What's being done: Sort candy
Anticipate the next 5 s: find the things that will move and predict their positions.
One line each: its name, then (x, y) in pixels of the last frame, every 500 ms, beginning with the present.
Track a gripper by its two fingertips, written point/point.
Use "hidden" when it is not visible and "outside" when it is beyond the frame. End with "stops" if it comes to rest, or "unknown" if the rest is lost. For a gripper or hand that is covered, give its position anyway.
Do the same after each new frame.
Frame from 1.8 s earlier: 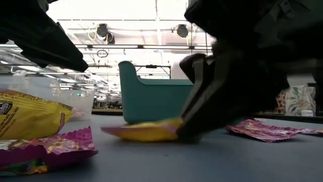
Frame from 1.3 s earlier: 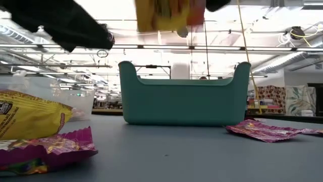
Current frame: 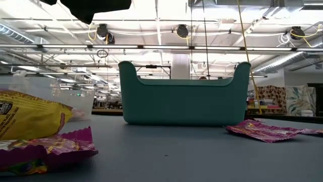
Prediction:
robot's left gripper: (129, 2)/outside (129, 2)/outside (129, 2)/outside (129, 3)/outside (129, 2)/outside (129, 2)/outside (133, 25)/(129, 20) (139, 41)/(136, 39) (139, 40)/(137, 36) (132, 36)/(128, 30) (30, 7)/outside
robot's right gripper: outside outside outside outside outside (193, 2)/(193, 2) (178, 47)/(179, 47) (174, 80)/(174, 80) (177, 87)/(181, 87) (181, 65)/(184, 67) outside/(202, 0)

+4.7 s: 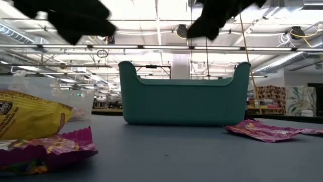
yellow candy packet: (28, 116) (28, 116) (28, 116) (28, 116) (29, 101) (30, 87) (31, 73) (60, 55) (88, 36) (116, 18) (141, 16)
robot's left gripper: (115, 30)/(108, 16) outside (8, 22)/outside (25, 68)/outside (21, 101)/outside (12, 131)/outside (37, 63)/(36, 62) outside outside outside outside
robot's right gripper: (187, 32)/(186, 37) outside outside/(227, 3) outside outside outside outside outside (111, 18)/(115, 4) (118, 29)/(119, 23) (146, 26)/(145, 22)

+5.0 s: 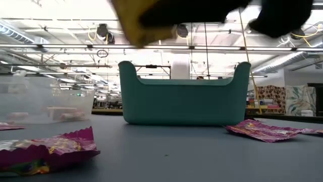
yellow candy packet: (141, 16) hidden hidden hidden (195, 1) (194, 3) (191, 13) (180, 48) hidden hidden hidden
robot's left gripper: outside (139, 12)/(142, 9) outside outside outside outside outside outside (142, 3)/(144, 0) (143, 4)/(145, 1) (141, 2)/outside
robot's right gripper: (146, 26)/(145, 22) outside outside outside outside outside (190, 11)/(189, 11) (178, 44)/(179, 44) (176, 89)/(177, 89) (175, 90)/(177, 90) (181, 66)/(184, 67)

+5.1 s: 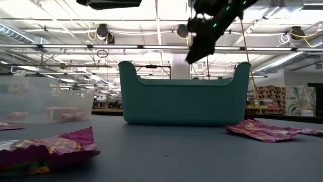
purple Skittles packet: (7, 126) (7, 126) (7, 126) (8, 126) (10, 126) (11, 120) (10, 117) (11, 113) (14, 108) (17, 104) (18, 103)
robot's left gripper: (140, 2)/outside outside (40, 19)/outside outside outside outside outside outside outside outside outside
robot's right gripper: (186, 59)/(188, 62) (224, 33)/(223, 38) (262, 41)/(258, 47) (276, 36)/(267, 46) (302, 39)/(285, 50) (302, 39)/(285, 50) (302, 38)/(284, 50) (302, 38)/(284, 49) (302, 38)/(284, 49) outside (102, 33)/(112, 32)

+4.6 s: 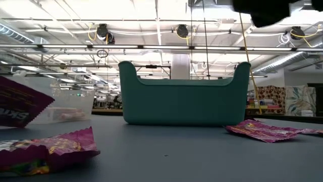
purple Skittles packet: (18, 103) (18, 103) (16, 103) (15, 104) (14, 105) (15, 110) (16, 112) (17, 111) (24, 106) (65, 9) hidden
robot's right gripper: outside/(235, 10) (77, 51)/(91, 46) (34, 102)/(51, 84) (36, 106)/(42, 98) (36, 102)/(36, 102) (36, 107)/(36, 107) (38, 109)/(38, 109) (36, 112)/(36, 112) (44, 102)/(46, 101) outside outside

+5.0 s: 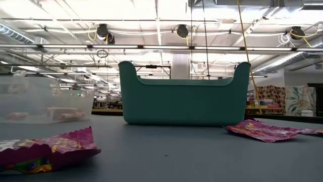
robot's left gripper: outside outside outside outside outside outside outside outside outside (161, 52)/(161, 52) (160, 58)/(165, 56)

